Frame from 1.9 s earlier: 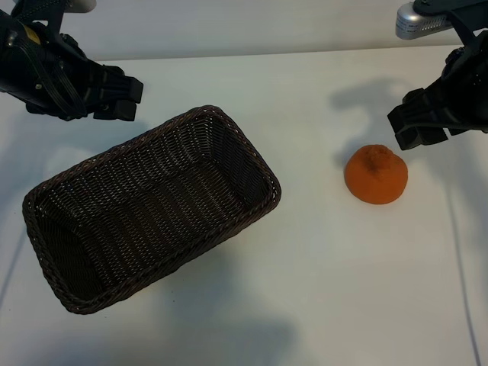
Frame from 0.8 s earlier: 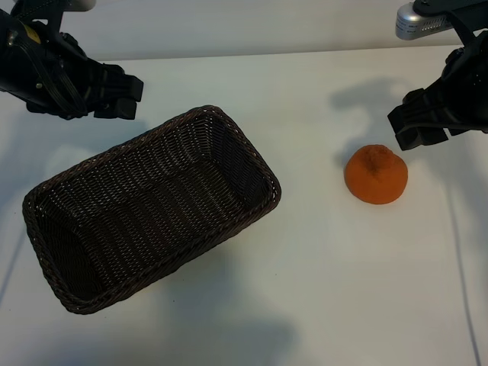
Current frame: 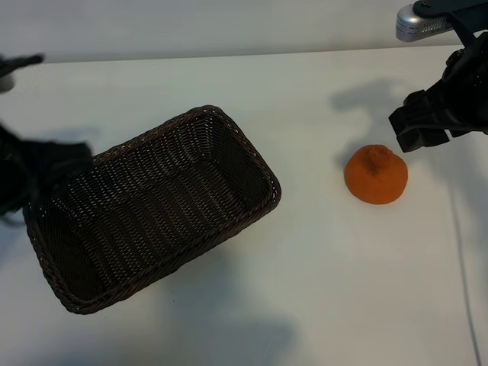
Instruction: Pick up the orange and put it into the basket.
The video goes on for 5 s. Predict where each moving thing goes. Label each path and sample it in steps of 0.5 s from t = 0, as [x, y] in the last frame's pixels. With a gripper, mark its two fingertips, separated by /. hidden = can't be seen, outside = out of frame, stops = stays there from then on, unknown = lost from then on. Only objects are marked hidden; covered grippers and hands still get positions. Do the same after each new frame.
dark brown wicker basket: [150, 209] [150, 209] [150, 209] [150, 209] [150, 209] [153, 210] [163, 215] [172, 220] [168, 223] [169, 217] [174, 196]
robot's left gripper: [12, 200]/[64, 189] outside/[6, 243] outside/[35, 233] outside/[41, 229] [33, 258]/[73, 238] [58, 263]/[96, 245] [68, 268]/[97, 253] [74, 263]/[99, 250] [71, 246]/[96, 233] [67, 222]/[85, 211] [77, 201]/[93, 191]

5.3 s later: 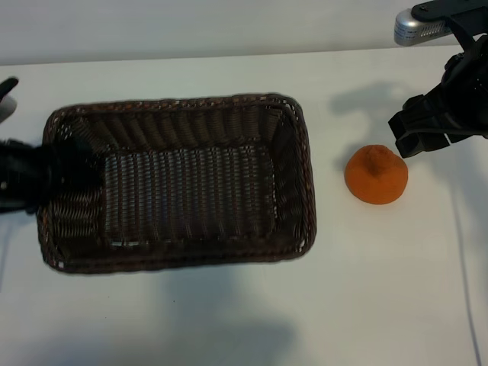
dark brown wicker basket: [178, 183] [194, 153] [206, 143] [215, 149] [224, 154] [229, 157] stops
robot's left gripper: [80, 189]/[97, 179] [103, 150]/[119, 140] [149, 153]/[164, 144] [154, 162]/[169, 153] [150, 163]/[165, 154] [145, 164]/[174, 145] [128, 162]/[162, 144] [103, 149]/[140, 135] [45, 119]/[86, 115] outside/[23, 104] outside

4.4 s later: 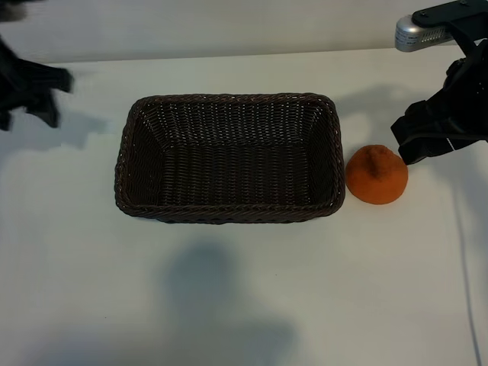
robot's left gripper: [15, 119]/[57, 118] outside outside outside outside outside outside outside stops
robot's right gripper: [409, 156]/[449, 143] [409, 155]/[449, 143] [409, 155]/[449, 143] [409, 155]/[449, 143] [409, 157]/[450, 145] [410, 158]/[450, 146] [410, 158]/[450, 145] [409, 156]/[449, 144] [395, 138]/[436, 130] [369, 145]/[406, 141] [366, 153]/[402, 148]

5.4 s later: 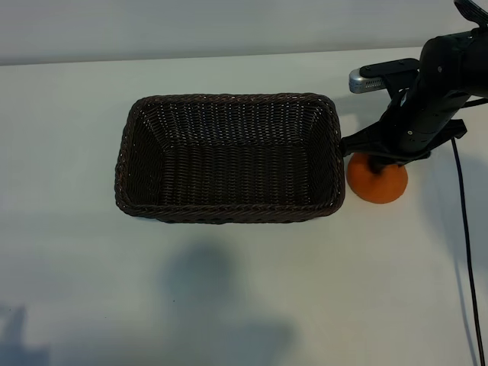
orange: [377, 175] [384, 168] [416, 135] [384, 135] [279, 159] [256, 165] [251, 176] stops
robot's right gripper: [374, 167]/[390, 165] [387, 156]/[392, 155] [419, 120]/[425, 119] [392, 120]/[398, 118] [280, 144]/[285, 141] [246, 144]/[251, 141] [246, 170]/[250, 168] [232, 181]/[266, 160] [230, 145]/[266, 122] [298, 94]/[337, 77] [400, 51]/[442, 42]

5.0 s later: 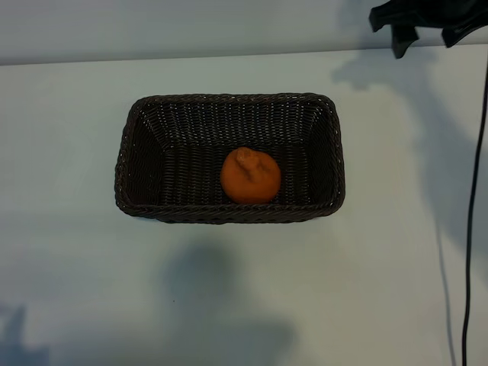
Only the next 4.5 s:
robot's right gripper: [400, 51]/[442, 42] outside outside outside outside outside outside outside outside outside

